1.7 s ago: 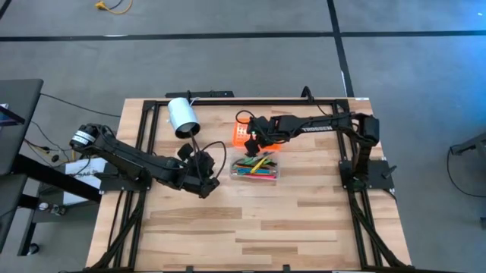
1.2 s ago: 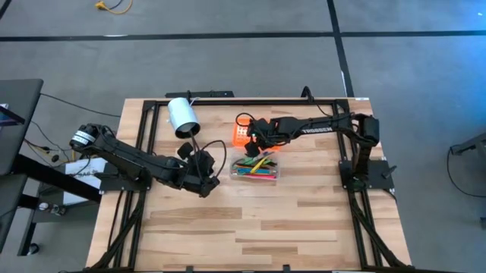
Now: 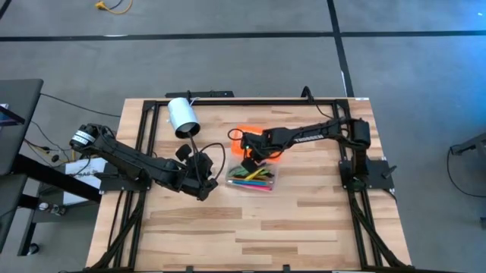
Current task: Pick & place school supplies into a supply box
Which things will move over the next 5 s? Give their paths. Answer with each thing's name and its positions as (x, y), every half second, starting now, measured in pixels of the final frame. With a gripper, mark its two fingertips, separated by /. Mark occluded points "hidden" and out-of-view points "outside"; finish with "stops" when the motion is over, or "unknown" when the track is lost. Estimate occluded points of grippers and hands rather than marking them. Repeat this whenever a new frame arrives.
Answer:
clear supply box with orange lid: (254, 158) (253, 166) (252, 174) (251, 183) (251, 183) (252, 184) (249, 183) stops
robot's left gripper: (209, 158)/(212, 163) (201, 158)/(205, 163) (207, 176)/(210, 180) (211, 182)/(213, 187) (214, 183)/(215, 188) (219, 193)/(220, 197) (220, 200)/(221, 205) (220, 200)/(221, 205) (211, 184)/(213, 188) (214, 169)/(217, 173) (216, 164)/(219, 168)
robot's right gripper: (254, 157)/(254, 157) (252, 170)/(252, 170) (249, 182)/(249, 182) (265, 177)/(265, 177) (282, 186)/(282, 186) (285, 182)/(285, 182) (276, 170)/(276, 170) (273, 162)/(273, 162) (268, 170)/(268, 170) (261, 192)/(261, 192) (267, 208)/(267, 208)

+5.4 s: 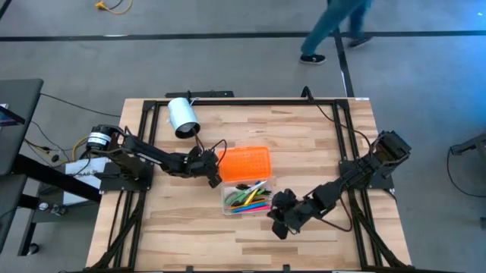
robot's left gripper: (216, 163)/(218, 167) (219, 163)/(222, 167) (220, 163)/(222, 167) (223, 167)/(225, 171) (220, 175)/(222, 179) (227, 159)/(227, 159) (238, 160)/(238, 160) (231, 163)/(231, 163) (229, 174)/(229, 174) (227, 184)/(227, 184) (224, 194)/(224, 194)
robot's right gripper: (267, 215)/(267, 215) (272, 213)/(272, 213) (270, 218)/(270, 218) (274, 209)/(274, 209) (280, 208)/(280, 208) (281, 208)/(281, 208) (279, 208)/(279, 208) (280, 205)/(280, 205) (281, 201)/(281, 201) (283, 199)/(283, 199) (285, 197)/(285, 197)

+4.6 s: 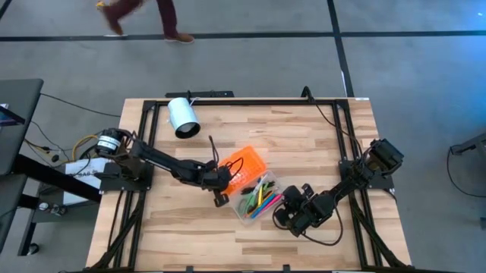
clear supply box with orange lid: (248, 184) (244, 190) (240, 196) (235, 198) (233, 198) (233, 198) (233, 198) (233, 198) (233, 199) (232, 201) (235, 202)
robot's left gripper: (227, 186)/(227, 186) (224, 196)/(224, 196) (220, 207)/(220, 207) (218, 212)/(218, 212) (213, 193)/(213, 193) (190, 175)/(190, 175) (193, 183)/(193, 183) (198, 186)/(197, 188) (200, 189)/(200, 193) (201, 197)/(200, 201) (203, 203)/(203, 209)
robot's right gripper: (283, 198)/(283, 198) (285, 197)/(285, 197) (285, 196)/(285, 196) (283, 195)/(283, 195) (277, 201)/(277, 201) (273, 207)/(273, 207) (276, 215)/(276, 215) (278, 220)/(278, 220) (273, 212)/(273, 212) (271, 204)/(271, 204) (273, 203)/(273, 203)

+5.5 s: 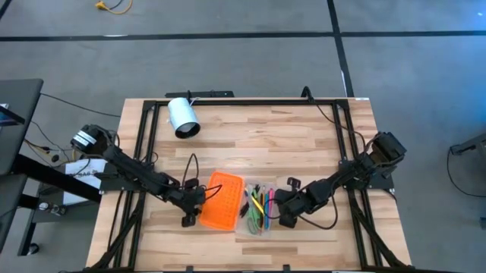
robot's left gripper: (204, 205)/(204, 212) (204, 204)/(203, 211) (206, 196)/(205, 204) (211, 190)/(210, 198) (209, 197)/(208, 204) (209, 199)/(208, 207) (211, 199)/(210, 207) (214, 198)/(213, 206) (214, 192)/(212, 200) (218, 190)/(217, 198) (224, 186)/(224, 195)
robot's right gripper: (281, 204)/(281, 204) (282, 205)/(282, 205) (279, 213)/(279, 213) (278, 213)/(278, 213) (274, 208)/(274, 208) (272, 204)/(272, 204) stops

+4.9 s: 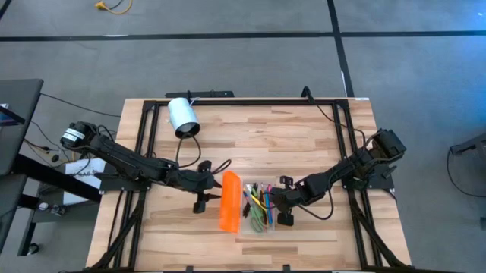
robot's left gripper: (223, 187)/(222, 196) (225, 187)/(224, 196) (227, 187)/(226, 196) (243, 200)/(242, 208) (247, 196)/(246, 205) (245, 197)/(245, 206) (231, 194)/(231, 202) (227, 197)/(228, 205) (236, 176)/(237, 185) (202, 129)/(207, 138) (207, 131)/(209, 142)
robot's right gripper: (274, 204)/(274, 204) (269, 201)/(269, 201) (267, 198)/(267, 198) (267, 197)/(267, 197) (276, 202)/(276, 202) (262, 202)/(262, 202) (263, 199)/(263, 199) (266, 191)/(266, 191) (279, 189)/(279, 189) (306, 149)/(306, 149) (310, 155)/(310, 155)

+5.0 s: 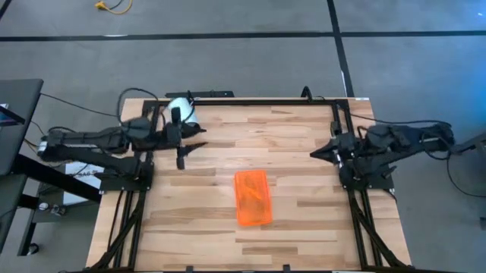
robot's left gripper: (207, 131)/(209, 142) (199, 129)/(200, 139) (189, 137)/(191, 146) (183, 140)/(183, 149) (186, 150)/(187, 158) (190, 158)/(189, 167) (189, 161)/(189, 170) stops
robot's right gripper: (310, 155)/(310, 155) (316, 149)/(316, 149) (311, 152)/(311, 152) (309, 154)/(309, 154) (305, 160)/(305, 160) (305, 161)/(305, 161) (305, 162)/(305, 162) stops

